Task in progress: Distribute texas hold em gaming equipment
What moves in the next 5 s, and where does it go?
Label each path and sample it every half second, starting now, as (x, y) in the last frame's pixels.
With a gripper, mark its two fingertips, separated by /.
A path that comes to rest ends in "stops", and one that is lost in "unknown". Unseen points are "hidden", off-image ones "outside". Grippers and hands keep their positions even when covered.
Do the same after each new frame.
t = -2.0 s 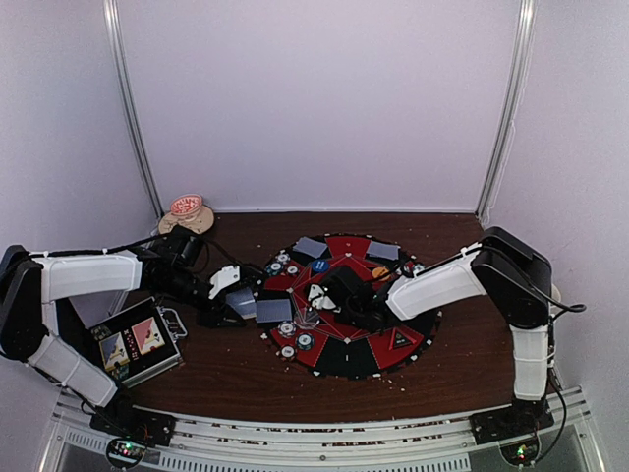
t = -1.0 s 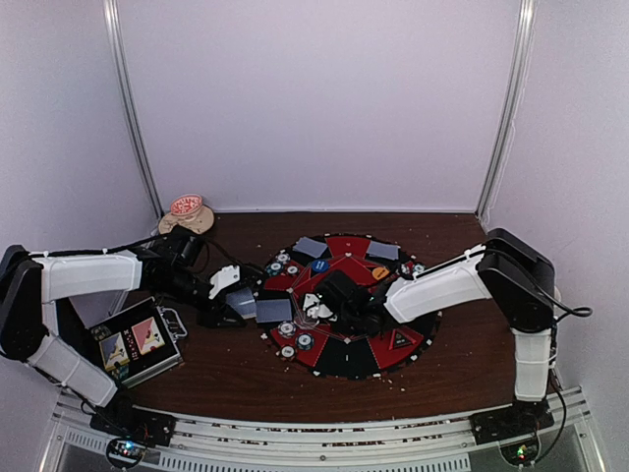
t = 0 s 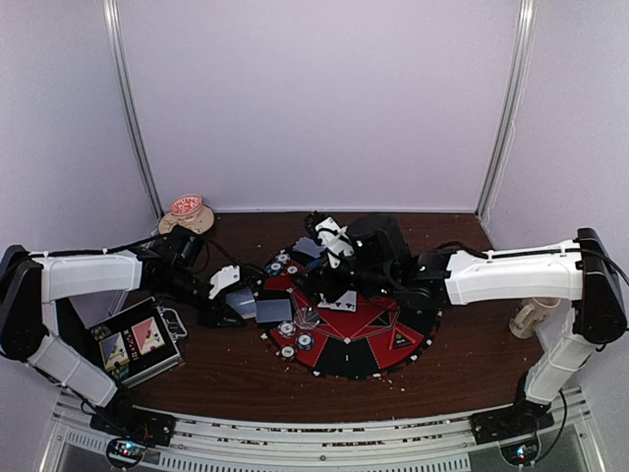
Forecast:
court playing card: (241, 297) (241, 297) (241, 297) (241, 298) (242, 299) (246, 298) (250, 298) (274, 282) (316, 254) hidden hidden
robot's right gripper: (291, 279)/(320, 257) (252, 311)/(277, 302) (234, 304)/(256, 299) (237, 302)/(253, 299) (248, 298)/(259, 296) (249, 300)/(256, 299) (252, 294)/(252, 294) (266, 292)/(266, 292) (333, 250)/(333, 250) (374, 260)/(374, 260) (364, 279)/(364, 279)

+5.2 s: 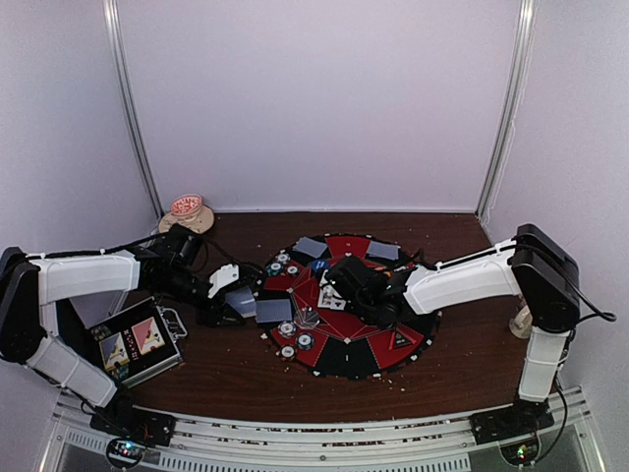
robot's right gripper: (362, 282)/(362, 282) (361, 284)/(361, 284) (359, 290)/(359, 290) (357, 300)/(359, 294) (355, 312)/(359, 299) (349, 304)/(365, 272) (367, 319)/(399, 293) (377, 343)/(410, 322) (386, 343)/(413, 328) (383, 345)/(409, 331) (386, 351)/(413, 335)

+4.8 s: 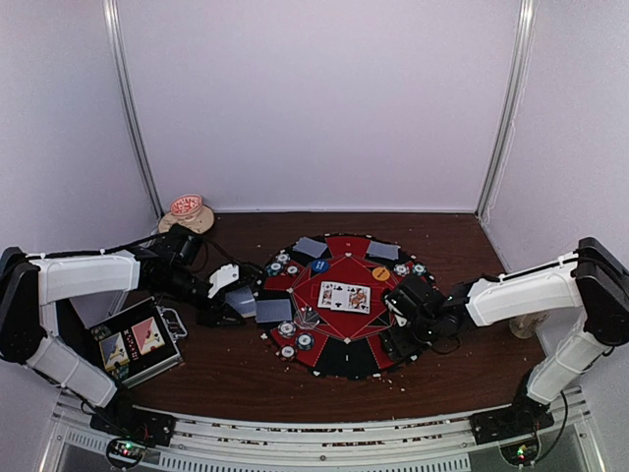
robot's right gripper: (382, 348)/(409, 333) (388, 351)/(415, 335) (393, 345)/(414, 333) (387, 337)/(407, 327) (387, 339)/(414, 324) (388, 340)/(409, 330) (370, 333)/(390, 322) (316, 292)/(335, 281) (297, 290)/(317, 281) (293, 287)/(313, 278) (293, 285)/(313, 277)

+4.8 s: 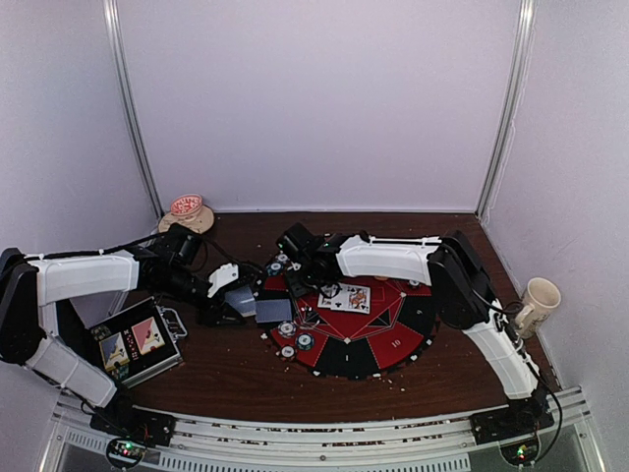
robot's right gripper: (293, 286)/(313, 278) (294, 287)/(313, 278) (294, 285)/(313, 277) (291, 284)/(316, 274) (294, 262)/(327, 250) (292, 281)/(323, 273) (244, 296)/(268, 293) (235, 299)/(254, 297) (240, 300)/(250, 299) (247, 298)/(258, 297) (249, 301)/(261, 298)

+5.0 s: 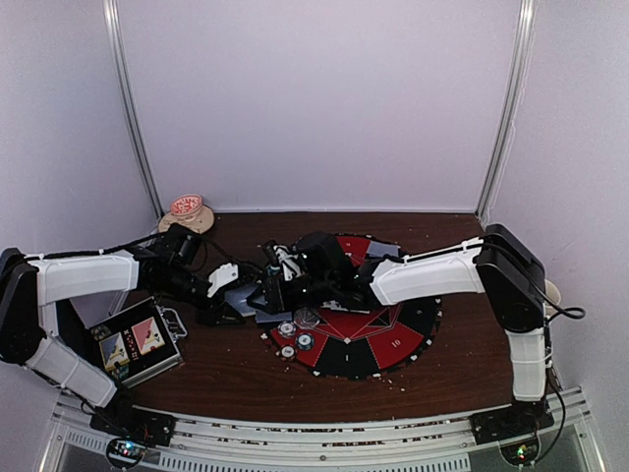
blue-backed playing card: (245, 297) (250, 299) (250, 298) (302, 295) (355, 292) (383, 288) (383, 294) (375, 299) stops
robot's right gripper: (249, 301)/(262, 299) (249, 294)/(256, 292) (256, 294)/(256, 294) (286, 292)/(286, 292) (362, 296)/(362, 296) (390, 296)/(390, 296) (386, 301)/(386, 301) (379, 305)/(379, 305) (373, 301)/(375, 308) (371, 302)/(375, 314) (368, 300)/(375, 315)

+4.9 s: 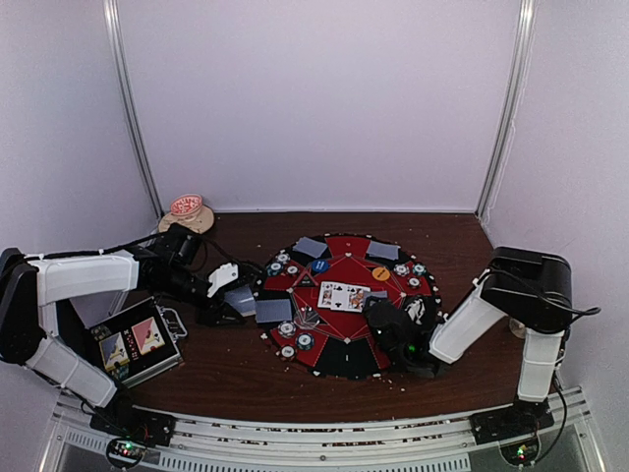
robot's right gripper: (369, 300)/(375, 315) (364, 295)/(371, 310) (365, 298)/(372, 314) (369, 294)/(374, 311) (366, 286)/(379, 304) (375, 302)/(394, 316) (380, 292)/(402, 303) (380, 294)/(404, 301) (374, 294)/(399, 300) (368, 291)/(392, 297) (356, 293)/(380, 299)

